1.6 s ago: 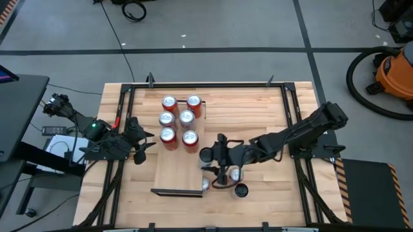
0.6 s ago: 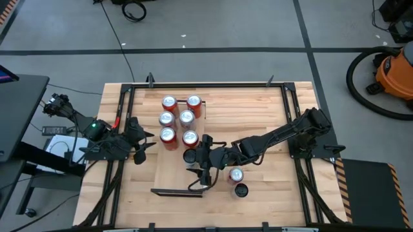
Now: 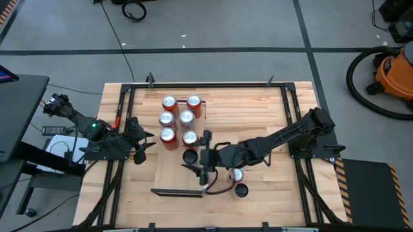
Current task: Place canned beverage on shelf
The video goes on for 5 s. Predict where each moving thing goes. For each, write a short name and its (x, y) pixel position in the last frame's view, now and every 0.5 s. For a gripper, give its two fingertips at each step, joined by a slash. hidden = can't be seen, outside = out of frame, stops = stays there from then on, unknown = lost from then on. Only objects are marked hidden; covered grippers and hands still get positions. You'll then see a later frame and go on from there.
white can with black top: (191, 160) (191, 160) (191, 160) (189, 160) (183, 159) (177, 161) (172, 161) stops
robot's left gripper: (154, 135)/(156, 143) (154, 135)/(156, 143) (155, 135)/(157, 143) (155, 135)/(157, 143) (155, 135)/(157, 143) (155, 135)/(157, 143) (154, 145)/(155, 153) (159, 163)/(157, 171) (165, 163)/(164, 172) (166, 160)/(165, 169) (165, 157)/(165, 166)
robot's right gripper: (182, 165)/(183, 146) (199, 173)/(201, 154) (201, 173)/(203, 157) (196, 167)/(198, 157) (191, 168)/(193, 158) (184, 170)/(185, 161) (180, 168)/(181, 158) (177, 165)/(179, 155) (177, 165)/(179, 156) (177, 167)/(179, 157) (179, 170)/(180, 160)

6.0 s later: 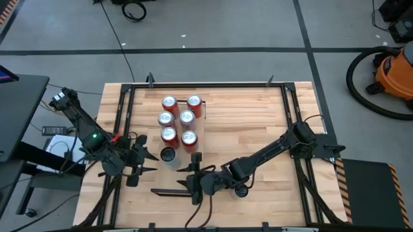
robot's right gripper: (178, 180)/(178, 170) (175, 175)/(176, 165) (173, 171)/(174, 161) (187, 175)/(187, 165) (210, 177)/(211, 165) (211, 187)/(211, 170) (208, 191)/(207, 173) (206, 191)/(205, 173) (211, 186)/(210, 170) (215, 179)/(218, 163) (225, 177)/(232, 162)

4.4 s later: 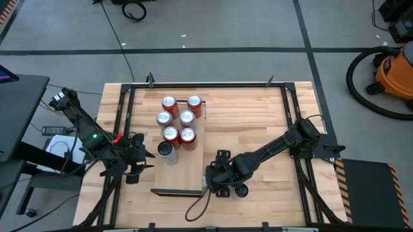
robot's right gripper: (215, 181)/(216, 164) (224, 176)/(230, 161) (226, 175)/(234, 159) (214, 184)/(217, 166) (223, 193)/(224, 174) (236, 197)/(238, 178) (240, 198)/(242, 179) (241, 197)/(242, 183) (251, 191)/(253, 177) (247, 179)/(250, 165) (245, 160)/(250, 148)

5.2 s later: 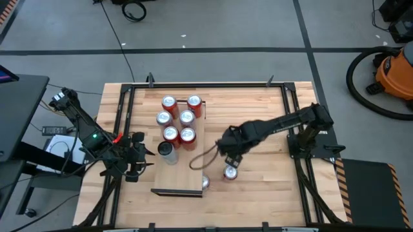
white can with black top: hidden hidden hidden hidden (226, 147) (226, 147) (225, 150) (224, 154) (224, 157) stops
robot's right gripper: (236, 155)/(243, 144) (226, 148)/(234, 139) (224, 152)/(231, 140) (219, 149)/(226, 134) (228, 145)/(232, 129) (232, 134)/(238, 120) (230, 139)/(233, 126) (233, 156)/(234, 141) (231, 158)/(232, 143) (223, 160)/(225, 142) (215, 160)/(218, 143)

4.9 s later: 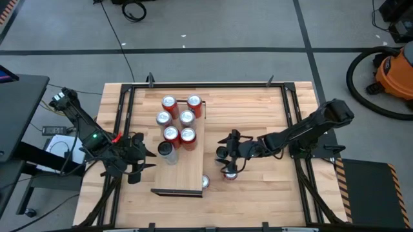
white can with black top: (221, 156) (221, 155) (221, 153) (218, 152) (214, 150) (204, 153) (195, 156) stops
robot's right gripper: (216, 160)/(218, 143) (216, 155)/(218, 142) (216, 154)/(217, 142) (211, 154)/(212, 142) (208, 151)/(208, 137) (201, 160)/(198, 146) (187, 163)/(185, 149) (186, 162)/(183, 147) (183, 162)/(179, 144) (196, 164)/(193, 145) (202, 171)/(201, 154)

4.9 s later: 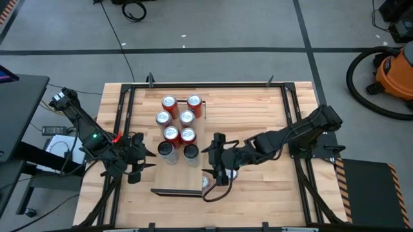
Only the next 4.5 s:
robot's left gripper: (156, 156)/(156, 164) (156, 156)/(156, 164) (155, 147)/(156, 156) (150, 129)/(153, 136) (148, 115)/(153, 122) (153, 115)/(158, 122) (154, 116)/(159, 122) (157, 116)/(162, 123) (156, 116)/(161, 123) (150, 103)/(156, 109)
robot's right gripper: (202, 169)/(202, 152) (201, 177)/(199, 161) (197, 167)/(197, 153) (208, 163)/(208, 148) (206, 161)/(206, 147) (206, 163)/(205, 149) (205, 163)/(205, 149) (205, 160)/(205, 146) (208, 156)/(209, 143) (213, 144)/(215, 131)

